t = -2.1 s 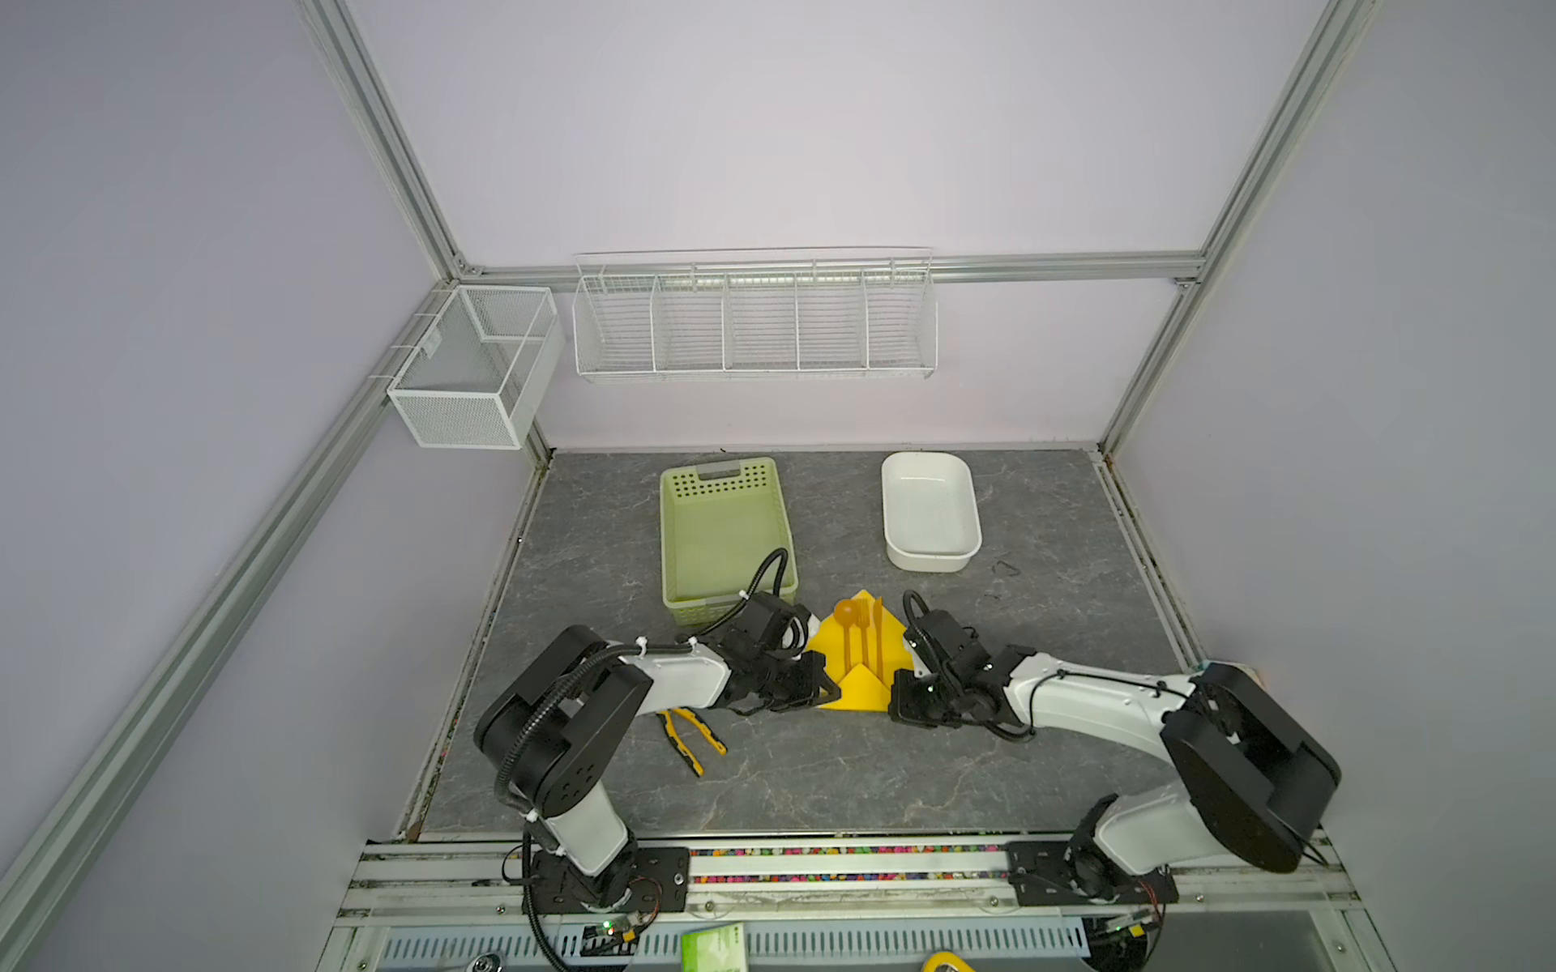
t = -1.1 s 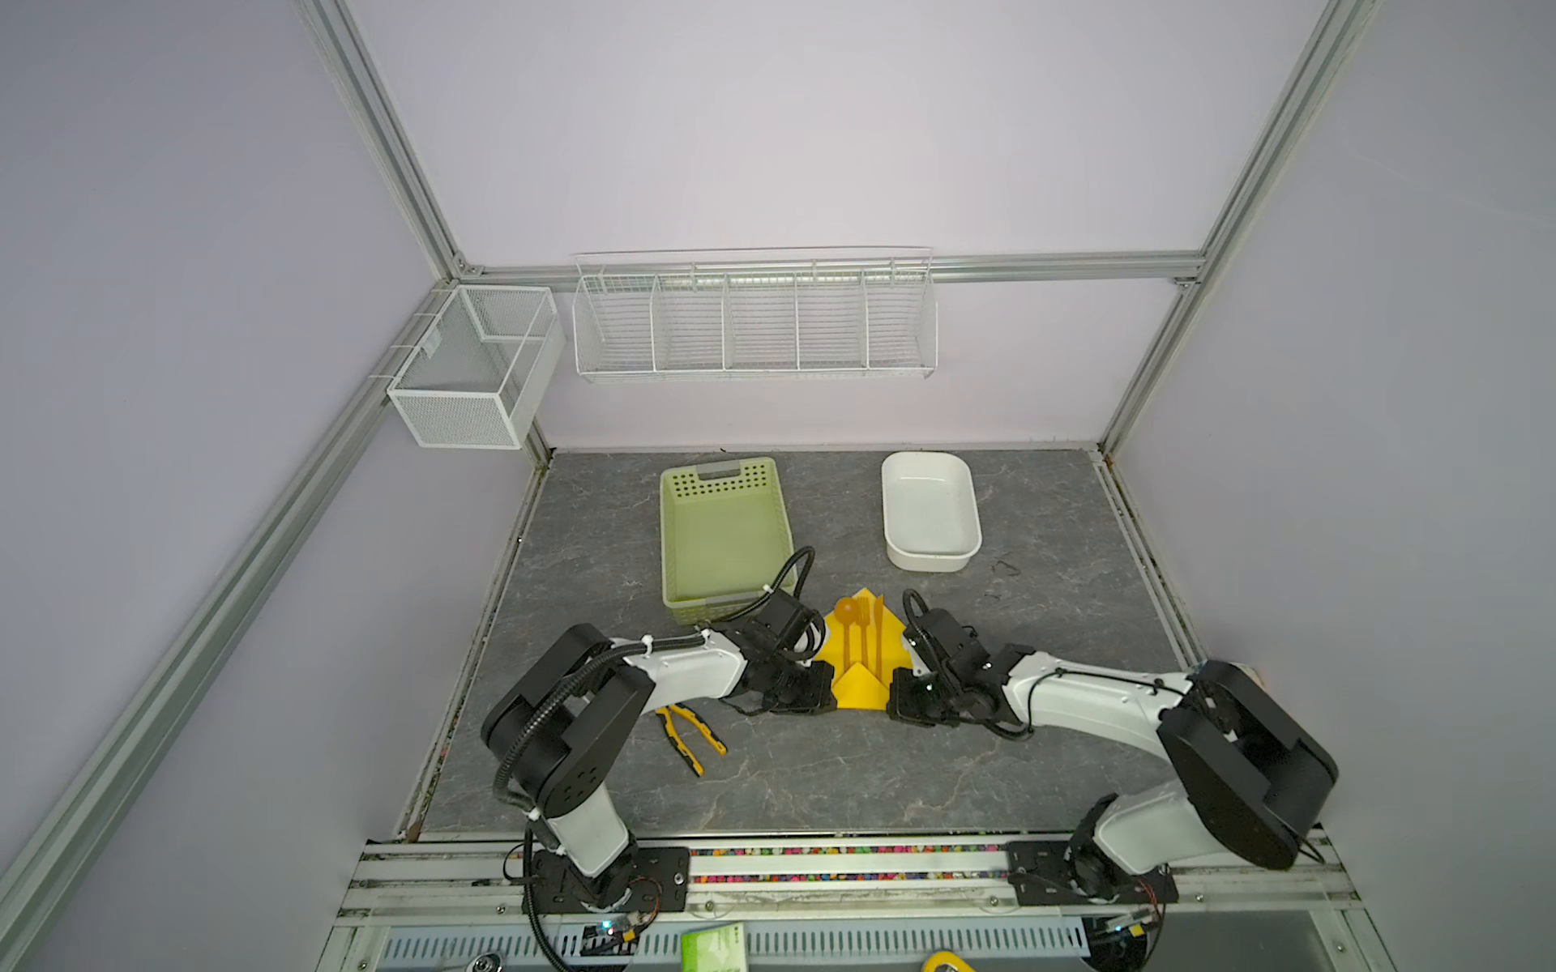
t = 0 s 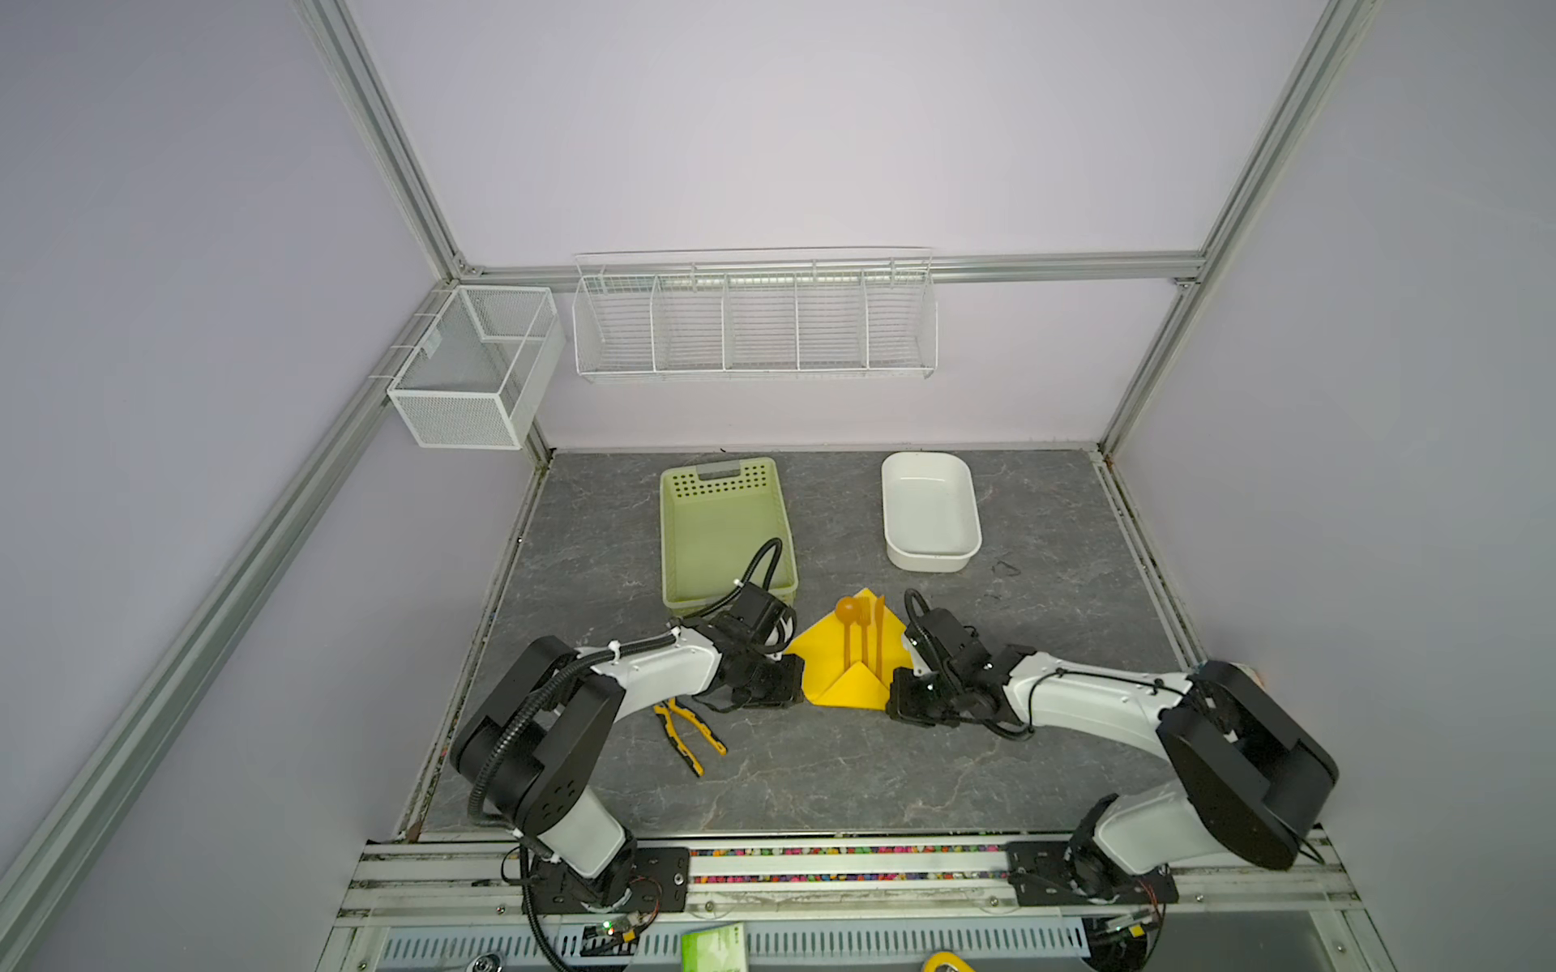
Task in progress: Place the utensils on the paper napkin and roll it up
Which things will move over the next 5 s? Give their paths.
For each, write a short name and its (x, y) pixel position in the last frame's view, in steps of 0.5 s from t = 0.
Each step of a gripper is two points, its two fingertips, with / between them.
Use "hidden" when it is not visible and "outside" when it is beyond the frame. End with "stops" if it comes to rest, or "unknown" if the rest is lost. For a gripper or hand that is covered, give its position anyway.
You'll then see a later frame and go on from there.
robot's left gripper: (800, 699)/(800, 699) (842, 680)/(843, 680) (862, 686)/(862, 686) stops
robot's right gripper: (888, 709)/(889, 709) (887, 709)/(889, 709) (883, 709)/(892, 711) (896, 689)/(912, 693) (933, 663)/(964, 677) (935, 653)/(956, 670) (925, 653)/(939, 668) (922, 658)/(936, 676) (933, 662)/(945, 674) (938, 666)/(939, 667) (922, 661)/(923, 662)

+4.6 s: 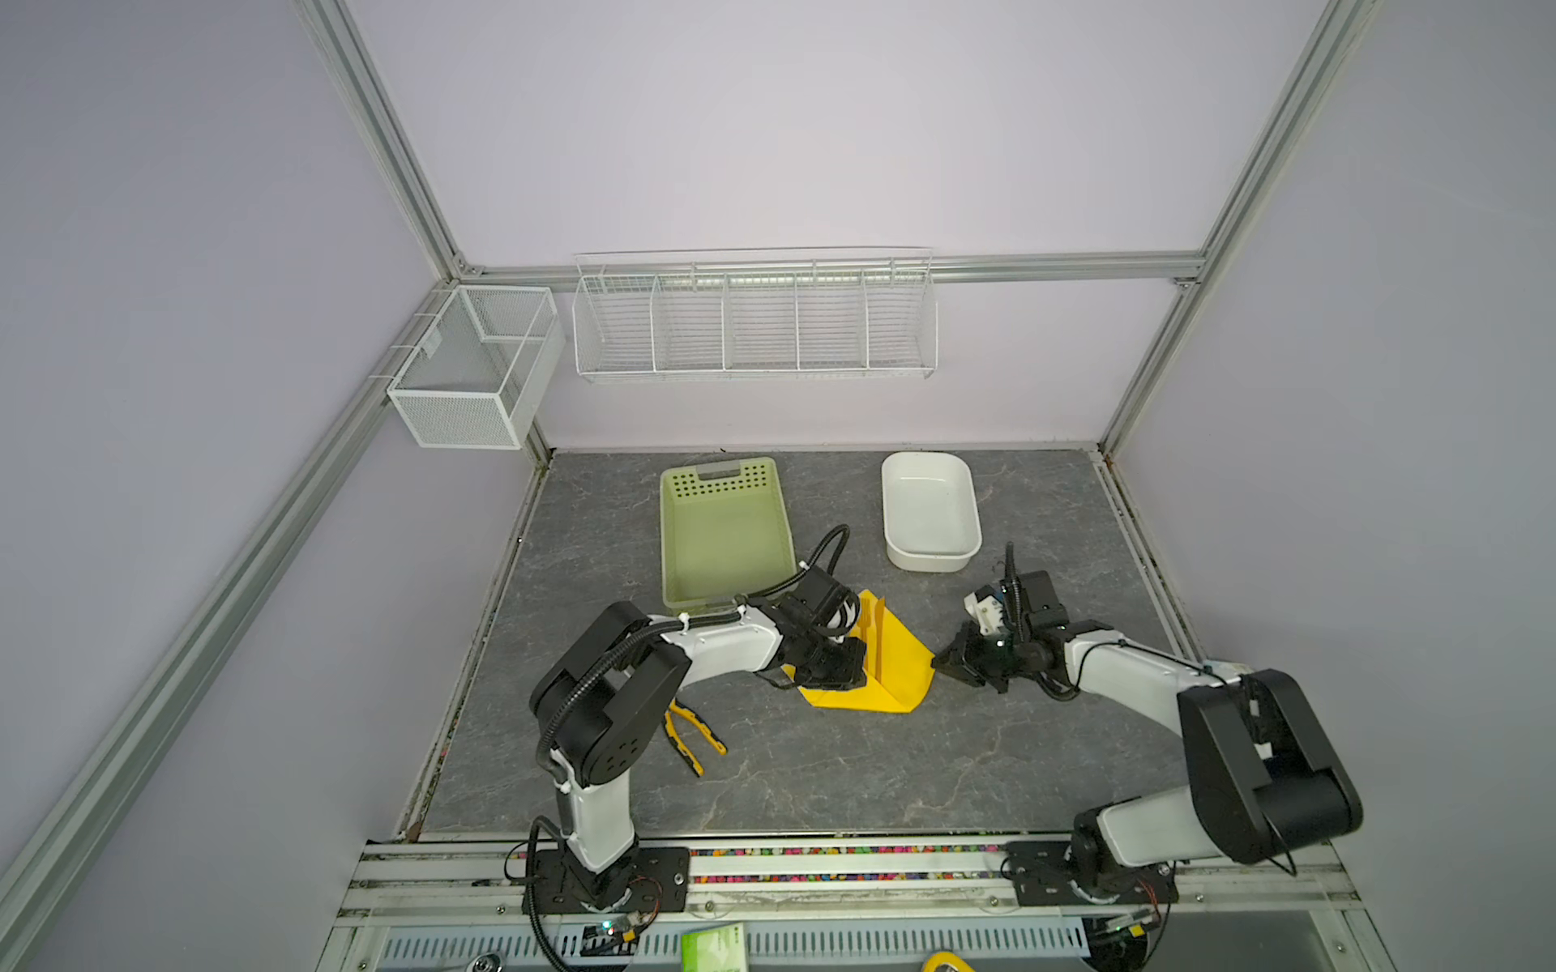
yellow paper napkin: (866, 659) (861, 657) (856, 656) (851, 656) (846, 656) (843, 656) stops
robot's left gripper: (864, 683)/(864, 683) (863, 685)/(864, 685) (863, 685)/(864, 685) (863, 685)/(863, 685) (851, 681)/(852, 681) (818, 690)/(819, 690) (817, 692)/(818, 692) (818, 692)/(818, 692) (820, 694)/(820, 694) (814, 690)/(815, 690) (806, 666)/(806, 666)
robot's right gripper: (932, 664)/(933, 665) (919, 660)/(920, 661) (893, 643)/(894, 644) (865, 648)/(866, 648) (852, 648)/(853, 649) (845, 651)/(847, 652) (831, 649)/(832, 650) (820, 659)/(821, 660) (816, 664)/(818, 665) stops

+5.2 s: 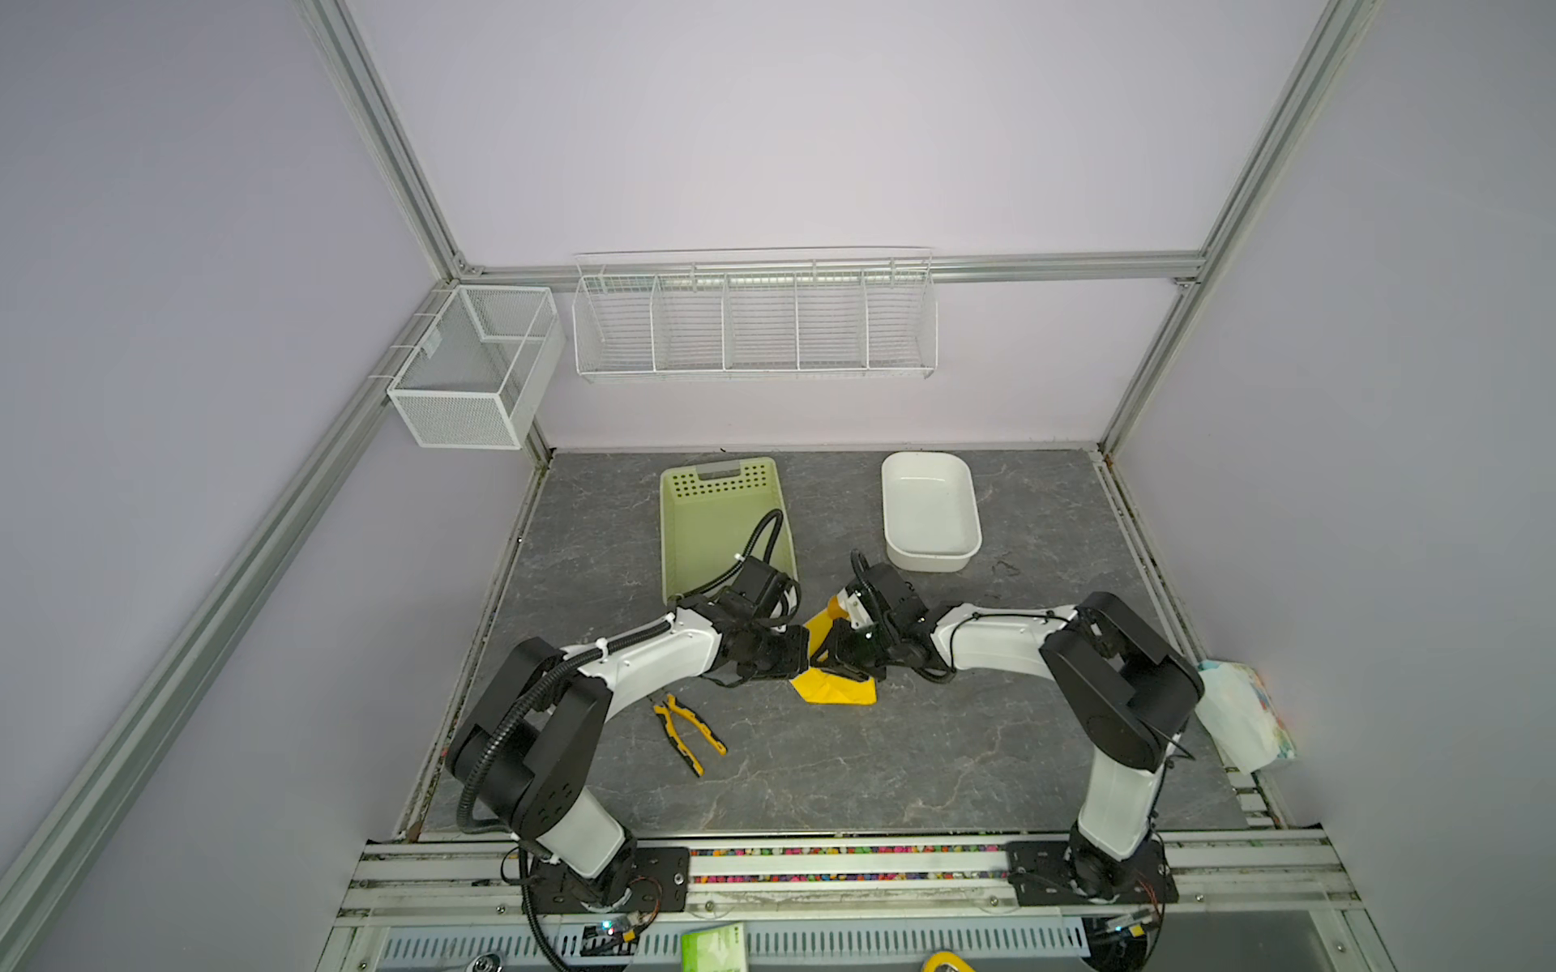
robot's left gripper: (805, 667)/(806, 667) (809, 665)/(809, 665) (815, 662)/(815, 662) (828, 697)/(828, 697) (840, 694)/(841, 694) (821, 680)/(821, 680) (807, 667)/(807, 667) (807, 657)/(807, 657) (808, 657)/(808, 657) (810, 659)/(810, 659) (833, 674)/(833, 674)
robot's right gripper: (810, 663)/(820, 667) (818, 667)/(819, 667) (819, 669)/(820, 669) (816, 669)/(817, 670) (809, 669)/(810, 670) (801, 664)/(802, 664) (803, 663)/(804, 664) (814, 668)/(815, 669) (820, 653)/(821, 654) (905, 626)/(914, 629) (919, 661)/(936, 668)

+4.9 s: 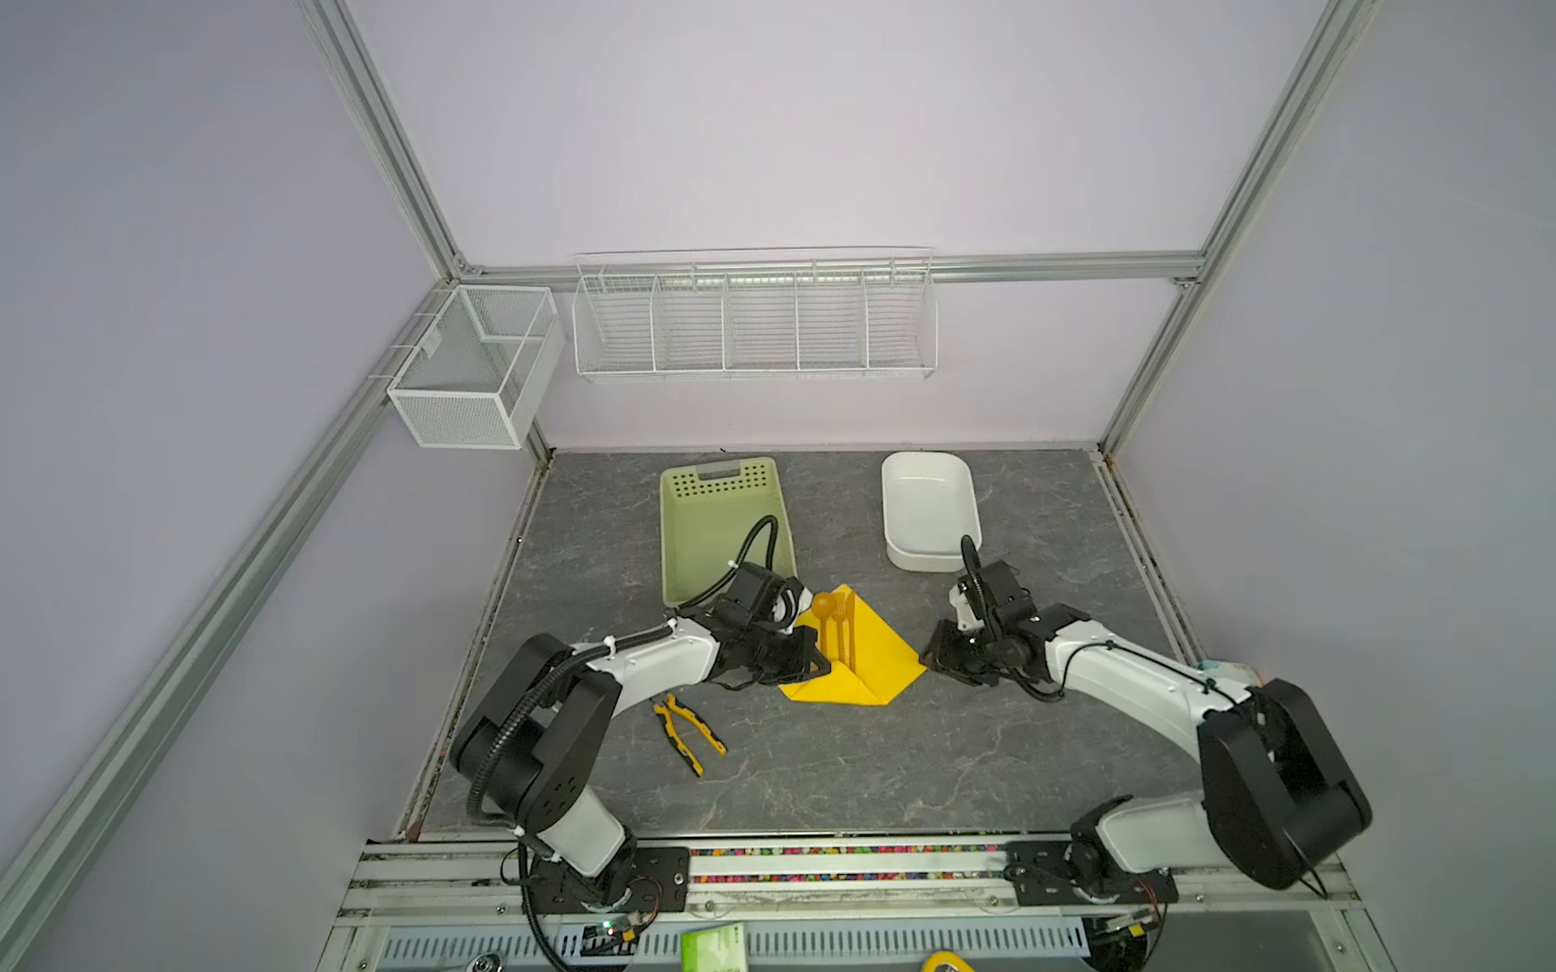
yellow paper napkin: (846, 654) (846, 654) (846, 654) (838, 652) (830, 651) (823, 651) stops
robot's left gripper: (829, 670)/(829, 670) (833, 681)/(834, 681) (830, 683)/(831, 683) (828, 683)/(828, 683) (832, 683)/(832, 683) (822, 665)/(823, 665) (812, 646)/(814, 645) (815, 641)/(822, 638) (820, 637)/(828, 635) (821, 637)/(829, 635) (784, 621)/(794, 618)
robot's right gripper: (920, 659)/(937, 665) (909, 660)/(926, 670) (910, 662)/(916, 667) (898, 644)/(899, 645) (869, 626)/(871, 627) (840, 638)/(841, 639) stops

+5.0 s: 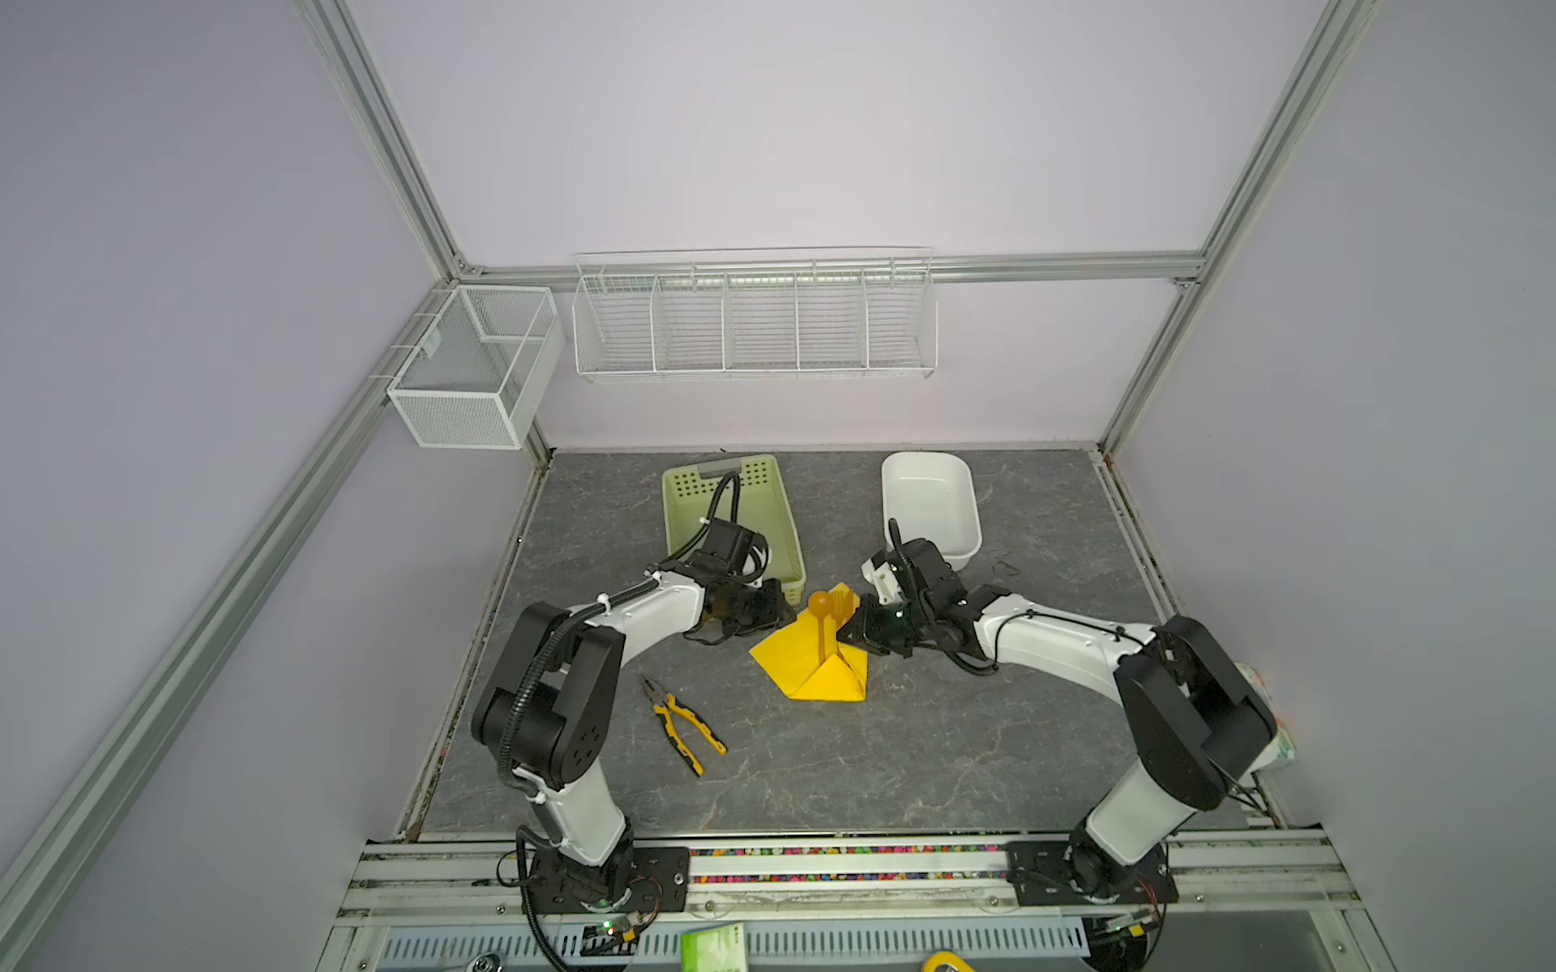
robot's left gripper: (784, 621)/(794, 618) (724, 601)/(733, 597) (738, 615)/(747, 611) (765, 665)/(767, 665) (776, 674)/(777, 674) (783, 682)/(783, 682) (791, 695)/(792, 694) (796, 690)/(797, 690) (807, 692)/(807, 692) stops
robot's right gripper: (836, 637)/(838, 637) (824, 635)/(825, 635) (806, 648)/(807, 648) (793, 644)/(794, 644) (784, 644)/(785, 644) (793, 656)/(794, 656) (801, 665)/(802, 666) stops

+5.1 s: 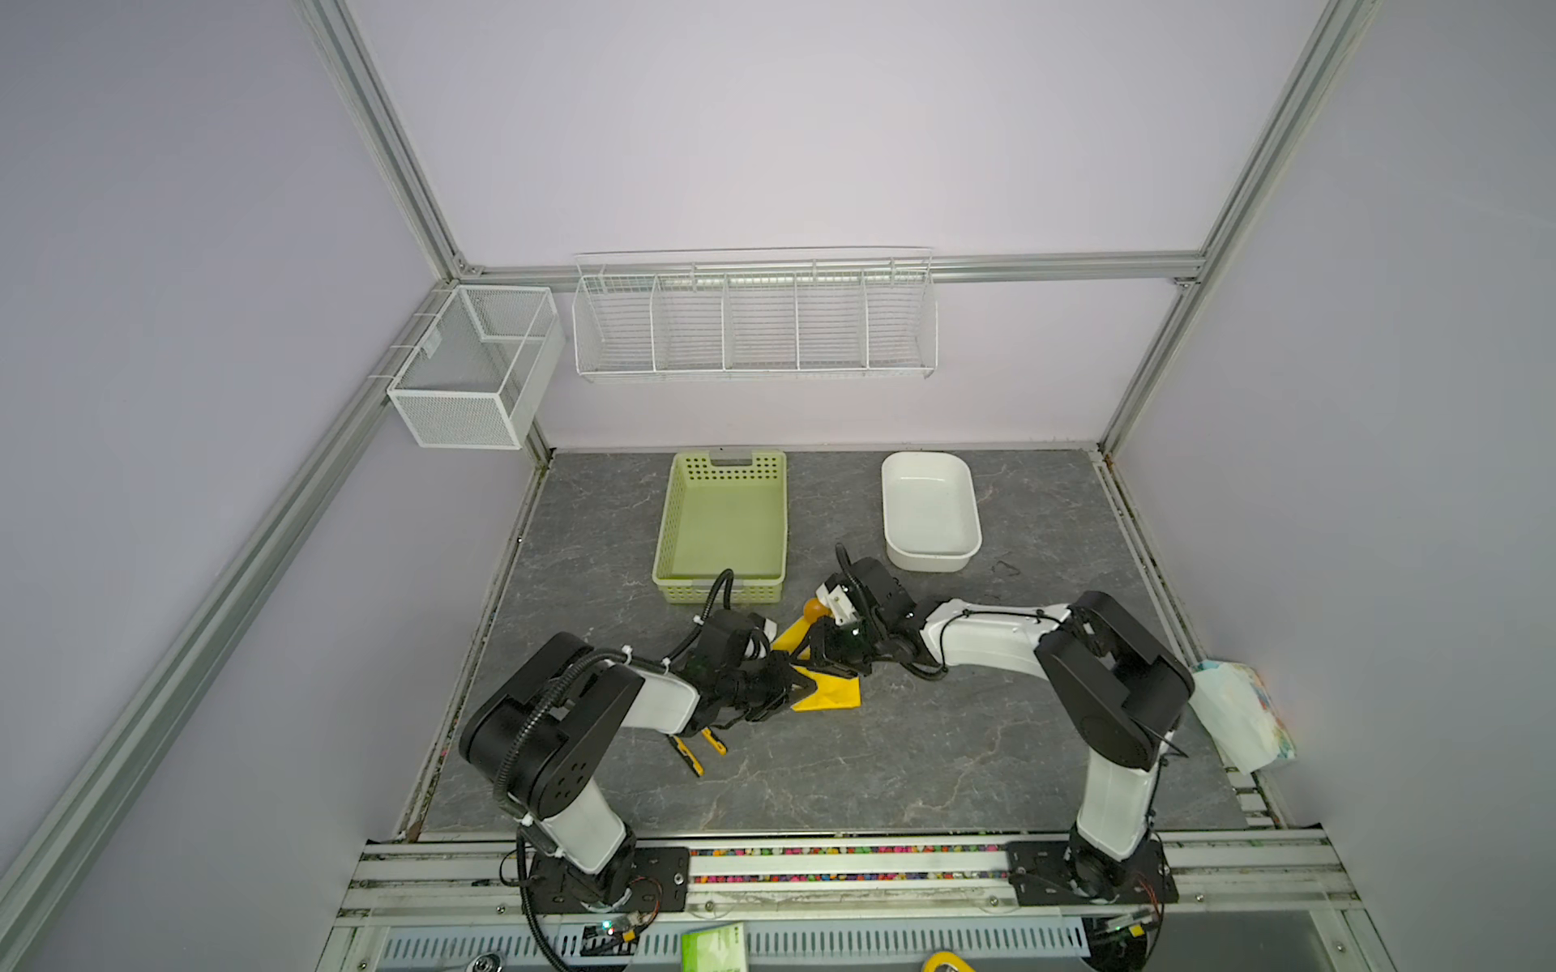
robot's left gripper: (814, 689)/(814, 689) (814, 690)/(814, 689) (815, 689)/(815, 689) (820, 651)/(820, 650) (811, 671)/(812, 671) (811, 676)/(811, 676) stops
robot's right gripper: (790, 660)/(806, 666) (835, 682)/(837, 682) (850, 700)/(852, 700) (851, 699)/(853, 700) (849, 701)/(851, 701) (848, 689)/(850, 690) (861, 691)/(862, 692) (857, 707)/(858, 707) (851, 677)/(852, 677) (855, 682)/(857, 682) (851, 660)/(853, 661)

